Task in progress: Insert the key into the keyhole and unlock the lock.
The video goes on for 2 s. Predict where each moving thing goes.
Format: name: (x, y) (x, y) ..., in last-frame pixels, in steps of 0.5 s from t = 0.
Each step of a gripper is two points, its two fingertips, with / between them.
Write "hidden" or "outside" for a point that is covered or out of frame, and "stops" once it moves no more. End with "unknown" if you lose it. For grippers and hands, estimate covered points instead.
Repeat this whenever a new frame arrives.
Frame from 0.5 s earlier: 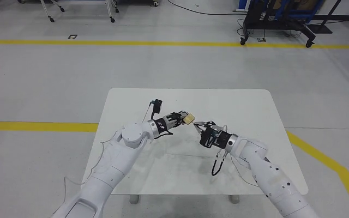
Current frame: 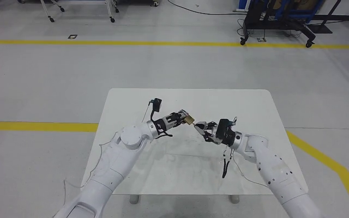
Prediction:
brass padlock: (187, 118) (188, 117) (189, 117) (189, 124) (186, 129)
small silver key: (194, 124) (195, 122) (194, 123) (195, 130) (189, 136)
robot's left gripper: (189, 112)/(189, 112) (188, 112)/(189, 112) (188, 112)/(188, 112) (189, 117)/(189, 117) (185, 130)/(191, 126)
robot's right gripper: (194, 126)/(194, 125) (196, 123)/(196, 123) (195, 129)/(200, 120) (216, 129)/(233, 106) (214, 132)/(235, 105)

